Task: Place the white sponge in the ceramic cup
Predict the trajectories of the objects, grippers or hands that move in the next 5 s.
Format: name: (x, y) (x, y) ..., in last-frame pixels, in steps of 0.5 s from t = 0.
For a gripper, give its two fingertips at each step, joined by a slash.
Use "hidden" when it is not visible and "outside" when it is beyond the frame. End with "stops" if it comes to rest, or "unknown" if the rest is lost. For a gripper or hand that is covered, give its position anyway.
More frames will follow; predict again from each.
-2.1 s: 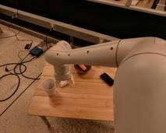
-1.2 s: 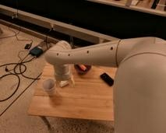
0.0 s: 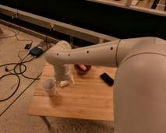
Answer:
white sponge: (63, 81) (63, 81) (63, 81) (63, 81) (63, 81) (63, 81) (63, 81) (63, 81) (63, 81) (61, 77) (59, 73)
robot's right gripper: (59, 87)/(75, 86) (60, 87)/(76, 84) (64, 83)/(77, 76) (61, 81)/(72, 72) (59, 81)/(70, 74) (58, 83)/(69, 76) (58, 83)/(68, 77) (57, 83)/(67, 78) (61, 81)/(64, 80) (61, 75)/(62, 75) (58, 72)/(59, 71)

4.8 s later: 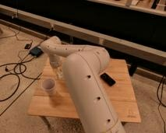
white sponge: (60, 74) (57, 71) (53, 71) (50, 75) (49, 81) stops
robot's right gripper: (59, 73)/(60, 72) (56, 70)/(57, 69) (52, 69)/(53, 69) (50, 74)/(51, 74) (49, 79)/(50, 78) (47, 80)/(49, 78) (43, 83)/(54, 75) (41, 84)/(55, 73) (40, 84)/(55, 73) (41, 83)/(56, 73) (43, 81)/(58, 71)

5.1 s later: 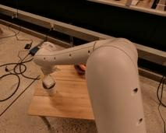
robot's right gripper: (44, 80)/(59, 71) (49, 78)/(64, 69) (51, 81)/(66, 72) (52, 84)/(67, 75) (51, 85)/(65, 75) (49, 85)/(65, 76) (52, 80)/(69, 72) (53, 78)/(71, 72) stops

